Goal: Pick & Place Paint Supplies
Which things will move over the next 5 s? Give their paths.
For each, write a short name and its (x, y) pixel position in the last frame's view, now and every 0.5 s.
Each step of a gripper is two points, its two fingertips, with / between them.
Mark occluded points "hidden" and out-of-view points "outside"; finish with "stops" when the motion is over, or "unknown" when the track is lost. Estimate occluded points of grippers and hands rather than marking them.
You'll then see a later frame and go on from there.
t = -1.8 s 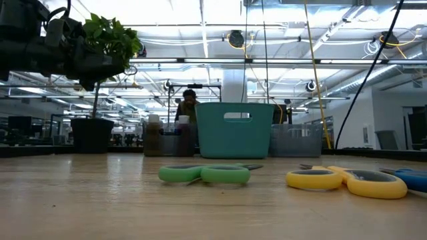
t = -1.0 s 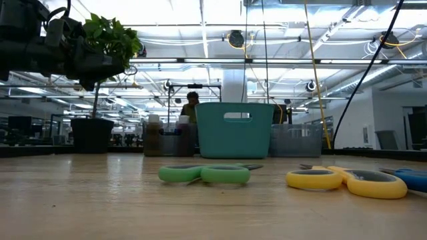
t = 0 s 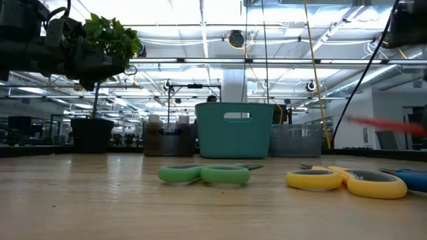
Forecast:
red scissors: (392, 125) (356, 139) (320, 153) (298, 161) (297, 160) (299, 154) (297, 99) (309, 87) (308, 111) (303, 125) (299, 140)
robot's right gripper: outside (325, 55)/(325, 56) (287, 61)/(287, 62) (307, 126)/(300, 130) (325, 160)/(320, 160) (328, 164)/(328, 164) (307, 72)/(306, 73) (316, 80)/(316, 80) (307, 98)/(307, 98) (298, 119)/(299, 119) (291, 118)/(293, 120)

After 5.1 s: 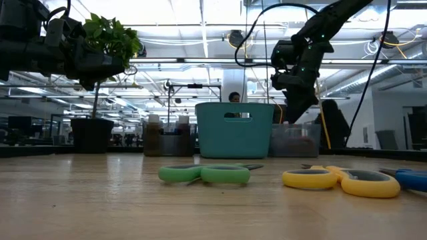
blue scissors: (412, 179) (412, 179) (412, 179) (412, 179) (412, 178) (410, 176) (380, 169) (360, 166) (355, 166) (352, 163) (359, 135)
robot's right gripper: (290, 118)/(292, 120) (285, 96)/(286, 99) outside/(284, 4) outside outside outside outside (385, 114)/(373, 116) (373, 153)/(367, 152) (385, 165)/(382, 163) (377, 122)/(375, 124)

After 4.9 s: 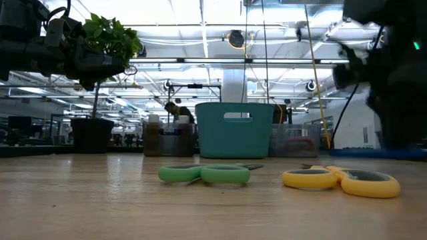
blue scissors: (368, 153) (323, 63) (312, 84) (301, 105) (291, 117) (294, 118) (295, 122) (295, 132) (295, 137) stops
robot's right gripper: (385, 143)/(383, 143) (343, 59)/(344, 62) (319, 69)/(322, 72) (310, 105)/(312, 107) (297, 113)/(300, 115) (295, 113)/(299, 115) (300, 114)/(303, 116) (296, 118)/(300, 121) (293, 111)/(298, 115) (278, 29)/(278, 38) outside

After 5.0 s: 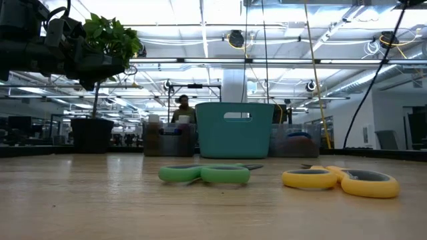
yellow scissors: (340, 180) (340, 180) (349, 180) (358, 179) (367, 179) stops
robot's right gripper: outside outside (425, 129)/(364, 140) outside/(392, 129) (397, 93)/(370, 103) (370, 95)/(354, 103) (369, 83)/(352, 91) (361, 70)/(344, 81) stops

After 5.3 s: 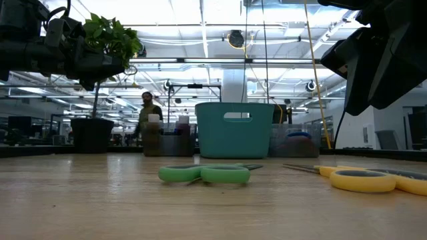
yellow scissors: (367, 179) (367, 179) (367, 179) (367, 179) (367, 179) (367, 179) (367, 179) (353, 174) (340, 171) stops
robot's right gripper: (360, 71)/(343, 81) (360, 70)/(343, 81) (360, 71)/(343, 81) (352, 56)/(336, 70) outside/(271, 13) outside (364, 24)/(355, 30) outside (373, 107)/(373, 107) (340, 121)/(336, 123) (353, 152)/(350, 150)

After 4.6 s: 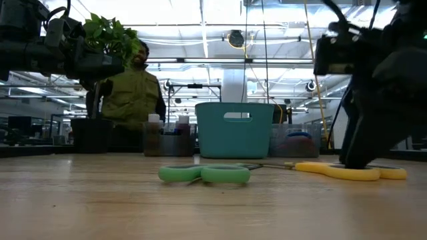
yellow scissors: (337, 171) (340, 169) (342, 167) (341, 166) (339, 164) (339, 163) (338, 163) (339, 140) (321, 82) (313, 87) (305, 114)
robot's right gripper: (342, 137)/(337, 137) (360, 154)/(357, 151) (366, 164)/(364, 162) (351, 130)/(351, 129) (330, 68)/(330, 68) (361, 136)/(356, 138) (381, 181)/(378, 178) (371, 158)/(370, 158) (332, 79)/(332, 79) (318, 85)/(319, 85) (313, 111)/(314, 111)

